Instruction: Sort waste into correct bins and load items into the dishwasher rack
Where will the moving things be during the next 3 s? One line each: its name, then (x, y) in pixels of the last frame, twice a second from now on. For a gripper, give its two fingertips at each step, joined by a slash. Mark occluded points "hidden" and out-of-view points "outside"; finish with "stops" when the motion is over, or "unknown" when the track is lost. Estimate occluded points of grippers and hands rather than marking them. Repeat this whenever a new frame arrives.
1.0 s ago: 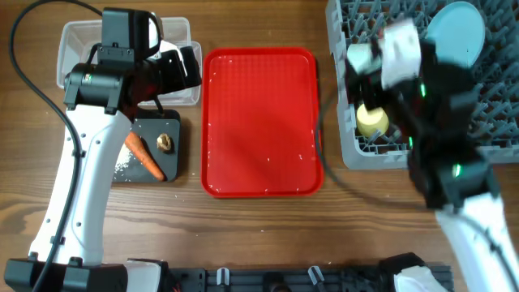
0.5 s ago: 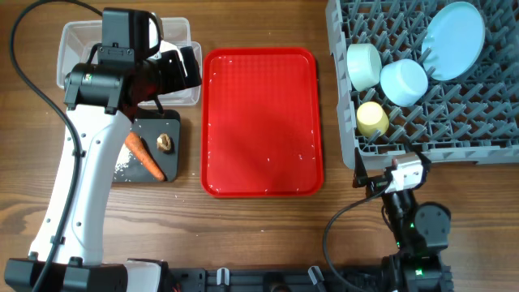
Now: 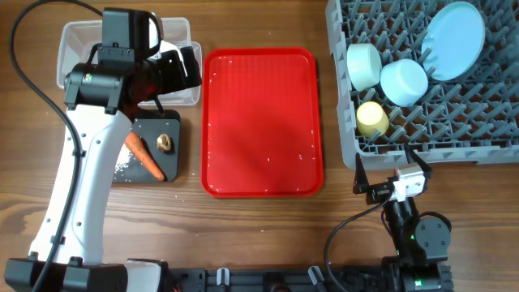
robot's left gripper: (153, 76)/(197, 66) (152, 79)/(196, 70) (118, 75)/(169, 77) (135, 146)/(178, 148) (137, 153)/(180, 155) stops

